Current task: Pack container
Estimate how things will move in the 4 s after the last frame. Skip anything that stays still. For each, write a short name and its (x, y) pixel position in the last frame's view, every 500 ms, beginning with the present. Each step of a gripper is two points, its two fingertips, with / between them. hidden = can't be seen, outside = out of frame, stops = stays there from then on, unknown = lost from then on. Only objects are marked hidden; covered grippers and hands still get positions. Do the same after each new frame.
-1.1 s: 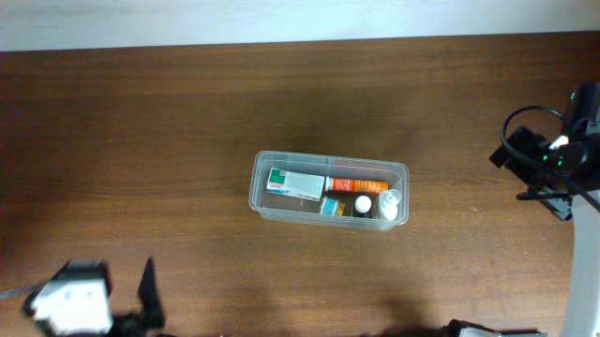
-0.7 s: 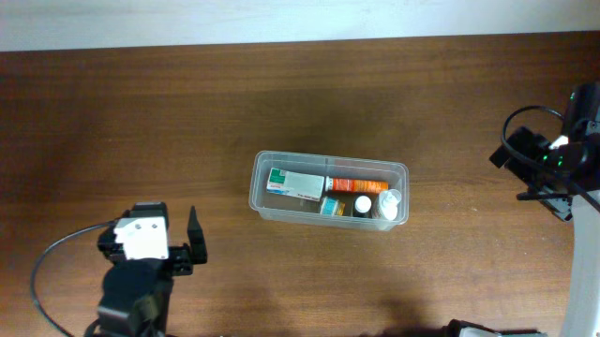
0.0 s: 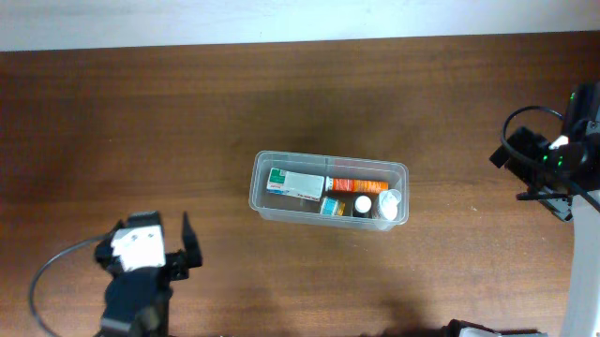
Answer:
robot's left gripper: (126, 221)/(184, 214) (114, 236)/(169, 221) (129, 224)/(180, 211) stops
robot's right gripper: (502, 158)/(546, 195) (502, 158)/(546, 195) (502, 158)/(546, 195) (502, 158)/(546, 195) (507, 154)/(555, 190) (480, 210)/(536, 229) (447, 219)/(495, 231) (438, 219)/(484, 229) (438, 219)/(484, 229)

